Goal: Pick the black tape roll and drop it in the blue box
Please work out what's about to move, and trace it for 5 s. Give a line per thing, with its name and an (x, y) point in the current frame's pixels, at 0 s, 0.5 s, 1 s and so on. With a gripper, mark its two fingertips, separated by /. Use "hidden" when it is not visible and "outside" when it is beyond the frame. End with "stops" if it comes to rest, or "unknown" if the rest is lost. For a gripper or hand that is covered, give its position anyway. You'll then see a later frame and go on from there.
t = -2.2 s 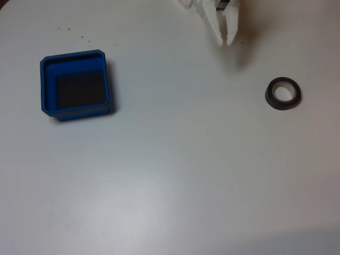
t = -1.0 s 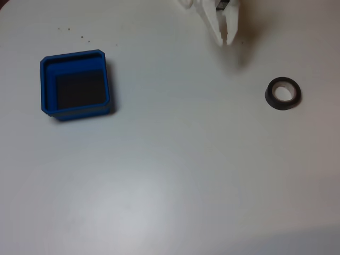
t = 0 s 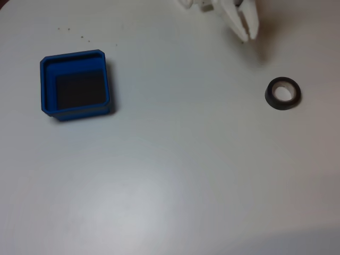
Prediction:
white robot gripper: (246, 41)/(253, 38) (257, 38)/(264, 35) (266, 39)/(272, 36) (268, 56)/(274, 52) (269, 64)/(275, 59) (269, 67)/(276, 62) (270, 78)/(276, 75) (272, 84)/(278, 81) (273, 90)/(280, 87) (271, 94)/(278, 91) (269, 95)/(279, 91)

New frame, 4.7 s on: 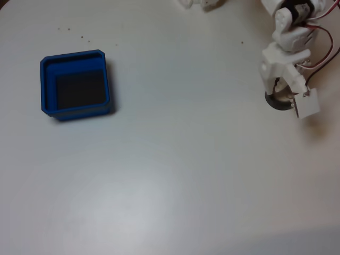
black tape roll: (283, 94) (283, 94) (283, 94) (283, 94) (283, 94) (283, 94) (283, 94) (282, 94) (281, 90) (273, 83) (273, 83)
white robot gripper: (269, 95)/(277, 91) (269, 95)/(280, 91) (267, 96)/(282, 91) (267, 96)/(282, 91) (266, 97)/(282, 91) (266, 97)/(282, 91) (263, 97)/(280, 92) (262, 98)/(278, 93) (263, 93)/(273, 87) (261, 75)/(269, 72) (260, 76)/(268, 73)

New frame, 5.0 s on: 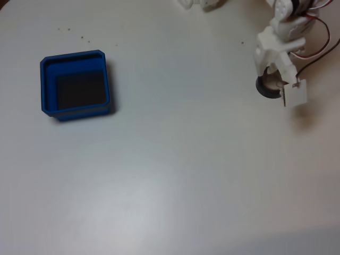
black tape roll: (273, 83) (273, 82) (273, 82) (273, 82) (273, 82) (272, 81) (271, 80) (269, 78) (265, 76) stops
white robot gripper: (260, 76)/(268, 73) (257, 79)/(271, 74) (254, 80)/(270, 75) (254, 80)/(270, 75) (253, 82)/(269, 77) (250, 81)/(267, 77) (249, 81)/(265, 77) (248, 81)/(262, 76) (247, 80)/(258, 75) (250, 80)/(261, 74) (251, 80)/(263, 74)

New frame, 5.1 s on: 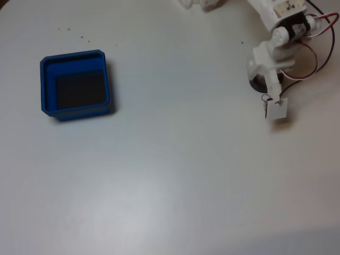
black tape roll: (266, 78) (266, 78) (265, 77) (264, 74) (266, 71) (259, 76) (190, 93) (133, 84) (75, 74) (79, 80) (83, 85)
white robot gripper: (251, 80)/(263, 74) (251, 80)/(263, 74) (249, 81)/(260, 75) (248, 77)/(257, 72) (249, 72)/(258, 67) (242, 76)/(252, 72) (182, 78)/(188, 83) (127, 71)/(130, 75) (71, 63)/(73, 68) (74, 69)/(77, 73) (78, 74)/(80, 79)

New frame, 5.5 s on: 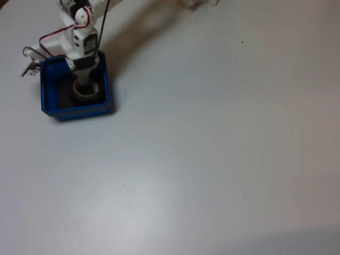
white robot gripper: (81, 79)/(83, 84) (80, 79)/(84, 87) (80, 79)/(85, 90) (68, 67)/(71, 74) (78, 64)/(82, 69) (167, 96)/(177, 98) (231, 100)/(242, 99) (239, 92)/(250, 91) (232, 59)/(244, 56) (223, 47)/(234, 46) (216, 48)/(225, 47)

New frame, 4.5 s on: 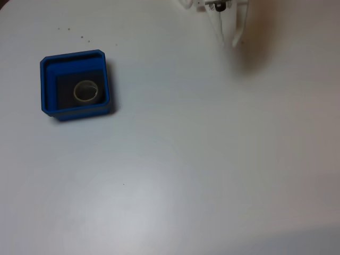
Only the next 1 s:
white robot gripper: (223, 47)/(234, 46) (216, 48)/(225, 47) (217, 53)/(224, 52)

